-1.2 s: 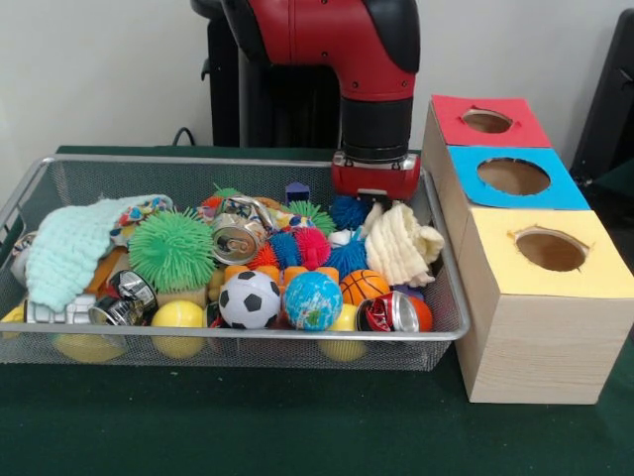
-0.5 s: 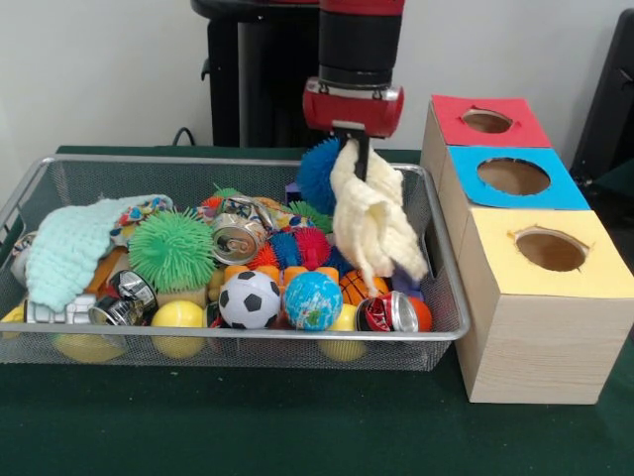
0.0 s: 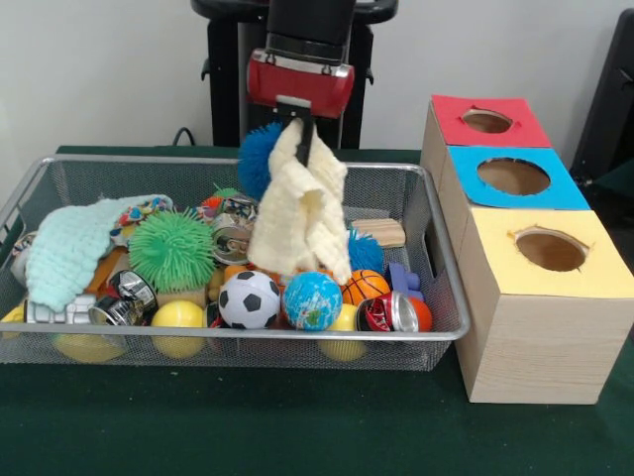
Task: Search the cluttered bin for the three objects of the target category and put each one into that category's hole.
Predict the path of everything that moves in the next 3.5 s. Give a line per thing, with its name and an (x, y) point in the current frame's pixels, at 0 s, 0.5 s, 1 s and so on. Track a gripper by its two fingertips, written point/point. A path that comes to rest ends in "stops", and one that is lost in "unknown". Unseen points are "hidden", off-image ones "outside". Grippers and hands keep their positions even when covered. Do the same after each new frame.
cream knitted cloth: (300, 208) (248, 206) (187, 202) (106, 195) (104, 207) (110, 221) stops
blue spiky ball: (267, 162) (215, 165) (154, 160) (85, 149) (89, 167) (97, 189) (88, 196) (90, 200)
gripper: (286, 173)/(286, 173) (230, 176)/(230, 176) (166, 168)/(166, 168) (93, 156)/(93, 156) (89, 176)/(89, 176) (120, 199)/(103, 193) (130, 200)/(95, 188) (141, 165)/(105, 154)

